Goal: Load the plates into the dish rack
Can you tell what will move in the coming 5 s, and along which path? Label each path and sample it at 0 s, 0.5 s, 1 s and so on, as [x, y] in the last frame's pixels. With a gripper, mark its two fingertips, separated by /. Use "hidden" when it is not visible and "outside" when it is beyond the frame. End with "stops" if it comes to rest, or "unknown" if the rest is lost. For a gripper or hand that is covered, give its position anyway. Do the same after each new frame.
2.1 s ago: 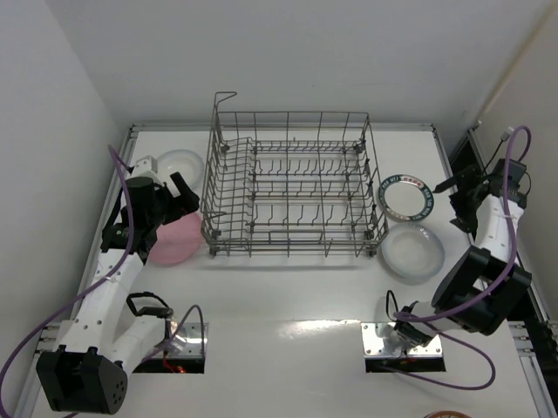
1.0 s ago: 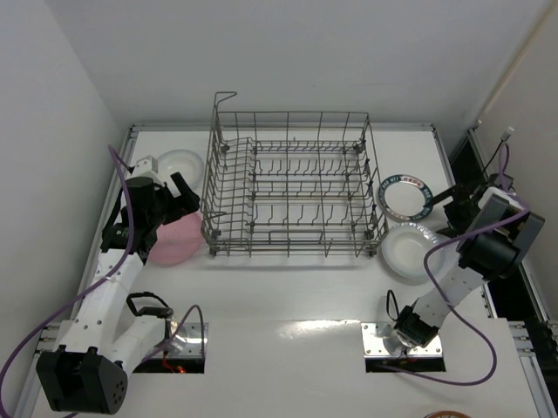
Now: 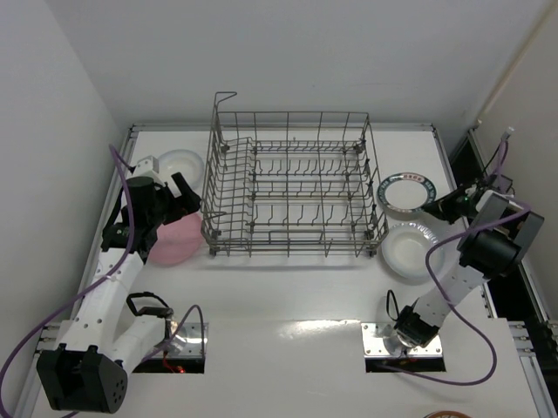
green-rimmed patterned plate: [407, 193] [416, 172] [398, 160] [372, 187] [360, 190] [354, 195] stops
robot's right gripper: [424, 207]/[424, 209] [451, 175]/[453, 177] [417, 175]/[419, 176] [392, 194]/[395, 195] [375, 194]/[378, 194] [359, 198]/[375, 200] [396, 185]/[431, 202] [425, 215]/[450, 241] [410, 249]/[427, 277] [398, 256]/[411, 285] [397, 249]/[406, 277]

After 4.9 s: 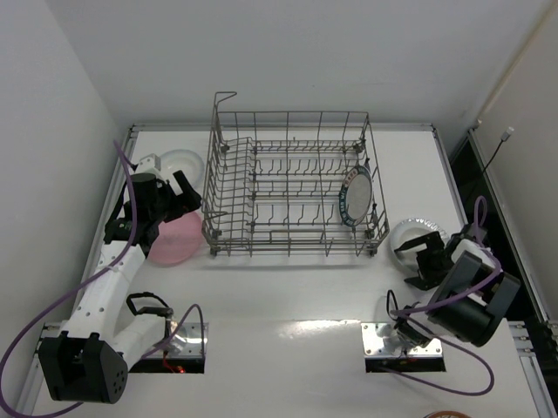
white deep plate: [418, 247] [418, 244] [419, 243] [409, 232] [416, 234] [434, 212] [409, 171] [366, 181] [350, 190] [341, 194] [340, 197]
robot's left gripper: [173, 207]/[200, 197] [173, 207]/[200, 197] [173, 207]/[200, 197] [173, 207]/[200, 197] [173, 208]/[200, 197] [174, 209]/[201, 198] [175, 208]/[202, 199] [176, 208]/[203, 199] [176, 208]/[203, 199] [176, 208]/[203, 199] [163, 214]/[193, 201]
robot's right gripper: [396, 250]/[406, 278] [406, 245]/[415, 273] [411, 252]/[419, 281] [409, 250]/[409, 253] [421, 248]/[421, 252] [437, 229]/[438, 233] [432, 188]/[434, 191] [380, 174]/[384, 175] [358, 179]/[362, 179] [342, 184]/[350, 182] [331, 186]/[359, 181]

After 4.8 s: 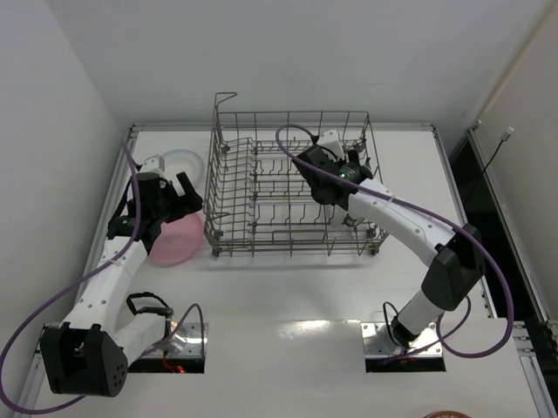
white deep plate: [178, 172] [178, 172] [178, 172] [178, 172] [178, 172] [178, 172] [179, 172] [181, 175] [183, 177] [182, 173] [191, 137]
robot's left gripper: [173, 209]/[200, 199] [159, 221]/[189, 207] [168, 179]/[197, 171] [178, 189]/[206, 186] [178, 188]/[206, 188] [178, 175]/[206, 176] [186, 178]/[208, 180] [195, 170]/[200, 170] [195, 167]/[199, 167] [186, 162]/[187, 162] [174, 129]/[175, 128]
robot's right gripper: [332, 184]/[358, 179] [325, 191]/[354, 184] [317, 207]/[343, 194] [314, 212]/[339, 198] [314, 213]/[338, 198] [312, 214]/[337, 199] [312, 214]/[336, 200] [312, 214]/[336, 200] [314, 214]/[338, 200] [317, 213]/[342, 199] [330, 207]/[358, 196]

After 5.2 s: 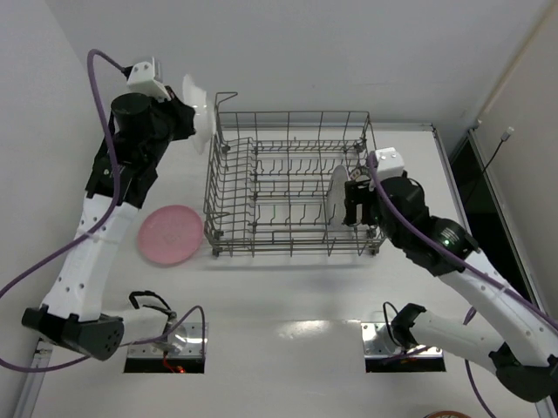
white deep plate: [198, 114] [299, 157] [329, 185] [330, 189] [326, 191] [318, 193] [317, 193] [318, 193] [320, 193] [326, 192] [328, 192]
robot's left gripper: [191, 108]/[193, 108] [297, 157]/[298, 157] [323, 176]/[325, 176] [324, 178]/[326, 178] [317, 181]/[339, 178] [325, 183]/[349, 182] [301, 172]/[331, 167] [298, 183]/[318, 180] [308, 185]/[319, 183] [329, 176]/[347, 175] [328, 178]/[343, 178]
robot's right gripper: [348, 200]/[378, 193] [374, 193]/[410, 194] [379, 195]/[416, 196] [383, 195]/[422, 197] [381, 196]/[420, 198] [379, 196]/[417, 198] [378, 197]/[416, 197] [371, 199]/[406, 197] [368, 200]/[403, 198] stops

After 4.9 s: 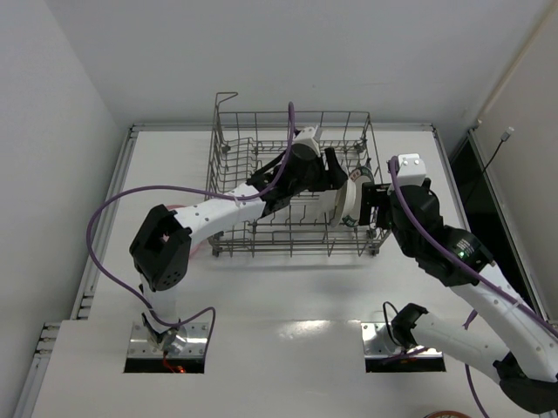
white deep plate: [328, 192] [328, 192] [328, 192] [327, 196] [331, 184] [335, 172] [333, 179] [329, 189] [328, 194] stops
robot's left gripper: [328, 177]/[346, 176] [331, 184]/[333, 184] [328, 186]/[330, 186] [324, 191]/[326, 192] [326, 177]/[328, 177] [328, 164]/[329, 164] [326, 175]/[329, 175] [320, 181]/[323, 180] [327, 185]/[329, 185] [328, 185]/[332, 184] [314, 188]/[344, 183]

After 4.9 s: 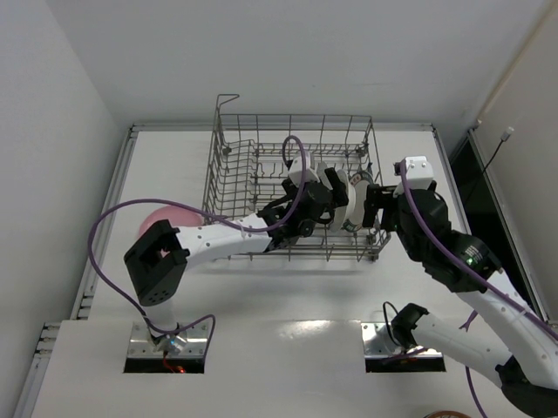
pink plate: [171, 235] [171, 235] [171, 235] [171, 235] [171, 235] [170, 231] [172, 204] [169, 140] [223, 137] [309, 167] [317, 186]
robot's left gripper: [315, 189]/[343, 184] [267, 162]/[306, 156] [145, 174]/[179, 155] [165, 217]/[193, 203] [183, 221]/[204, 211] [201, 218]/[203, 217] [191, 193]/[193, 192] [173, 129]/[175, 128] [253, 126]/[254, 126] [308, 164]/[309, 164] [317, 182]/[318, 182]
robot's right gripper: [367, 201]/[402, 198] [368, 203]/[403, 200] [367, 203]/[402, 200] [368, 203]/[403, 200] [370, 203]/[405, 200] [371, 206]/[406, 202] [372, 205]/[408, 202] [368, 205]/[403, 201] [370, 201]/[406, 197] [377, 203]/[413, 200] [383, 206]/[420, 203]

